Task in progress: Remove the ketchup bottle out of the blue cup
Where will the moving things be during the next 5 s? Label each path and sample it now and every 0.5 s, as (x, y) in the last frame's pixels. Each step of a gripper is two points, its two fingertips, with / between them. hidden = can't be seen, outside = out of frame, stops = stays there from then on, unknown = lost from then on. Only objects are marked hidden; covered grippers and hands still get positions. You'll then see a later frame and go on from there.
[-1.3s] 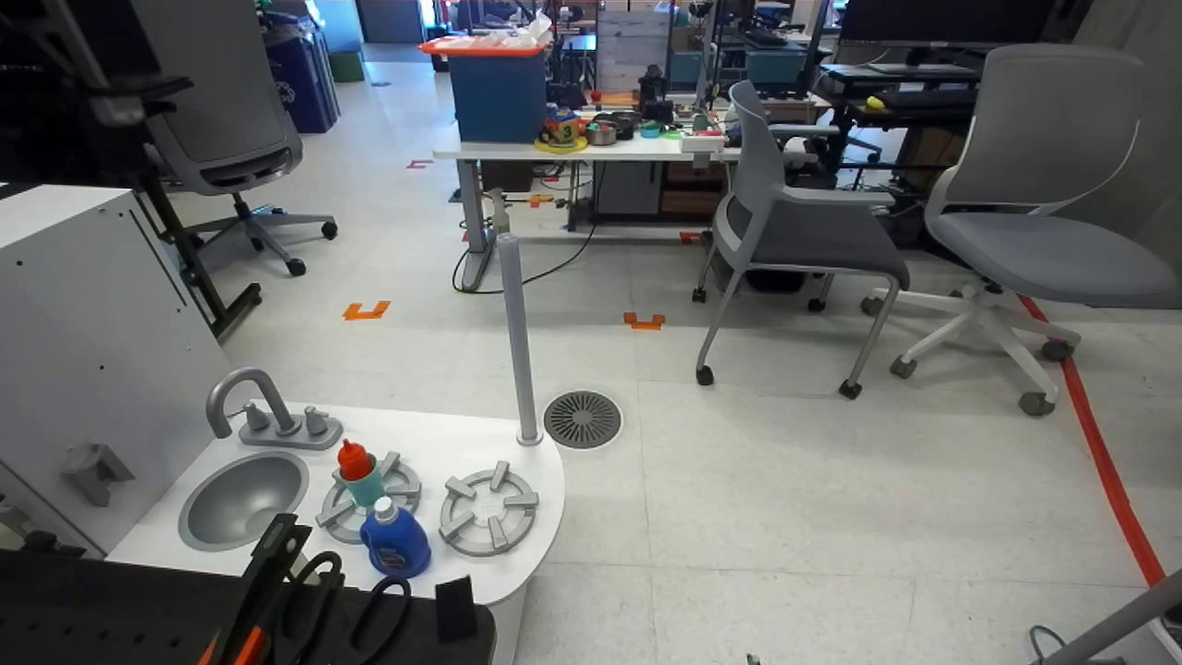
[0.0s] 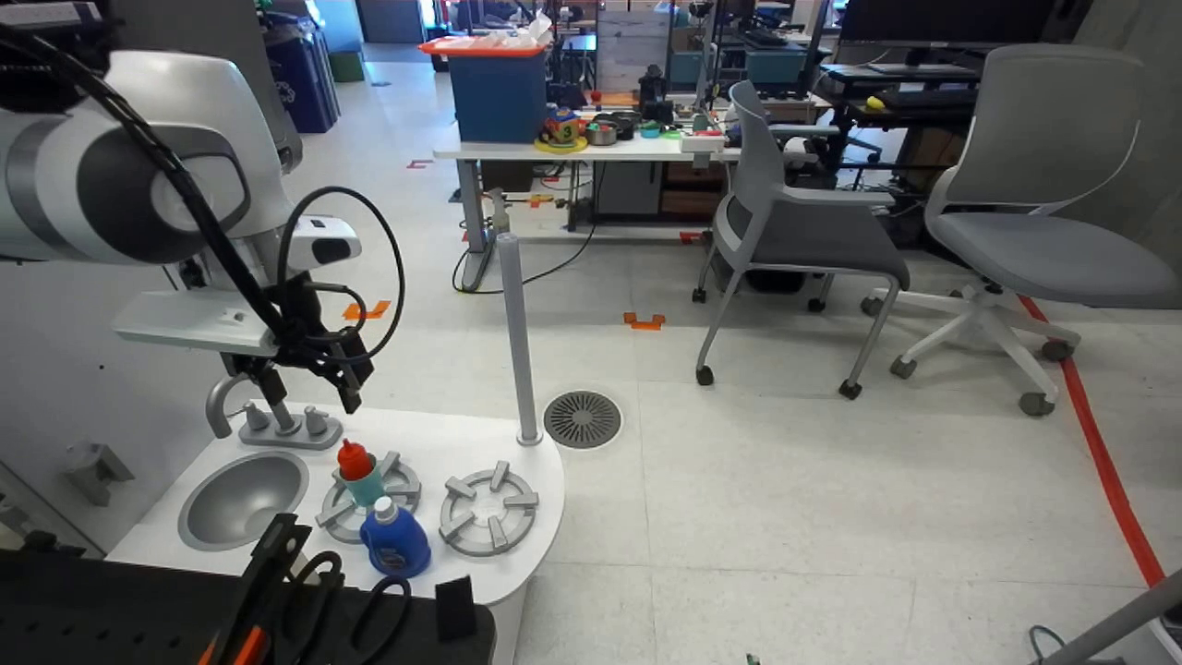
red ketchup bottle: (362, 475) (362, 475) (362, 475) (361, 475) (360, 475) (358, 470) (347, 445) (370, 408) (393, 372) (418, 383) (429, 406)
gripper: (352, 409)/(284, 403) (375, 436)/(311, 431) (381, 453)/(321, 451) (371, 464)/(343, 464) (369, 463)/(345, 463) (369, 462)/(346, 462) (359, 441)/(335, 439) (340, 389)/(316, 385) (390, 350)/(369, 344) (432, 380)/(413, 374) (438, 400)/(422, 393)

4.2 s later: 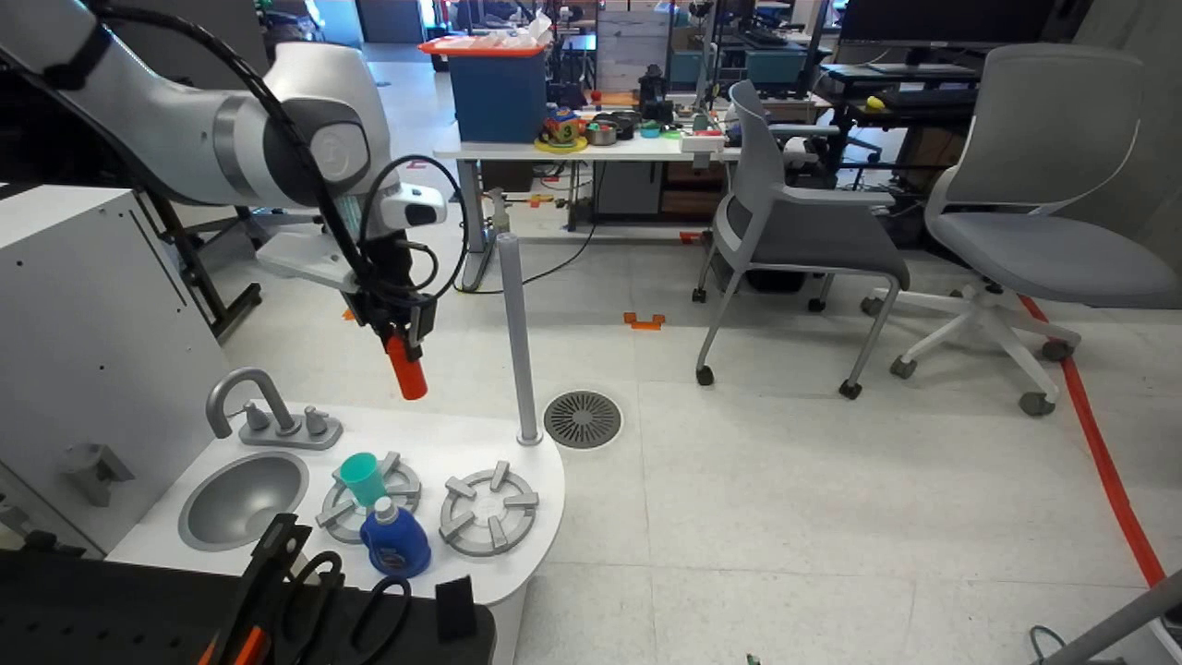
red ketchup bottle: (406, 368) (425, 393) (431, 413) (432, 421) (438, 423) (438, 427) (439, 431) (441, 441) (444, 453) stops
gripper: (414, 359)/(394, 353) (435, 387)/(418, 381) (440, 411)/(424, 404) (441, 416)/(426, 409) (447, 418)/(433, 410) (459, 419)/(446, 412) (449, 423)/(436, 415) (447, 436)/(434, 429) (452, 443)/(435, 435) (457, 442)/(426, 426) (404, 454)/(380, 436)

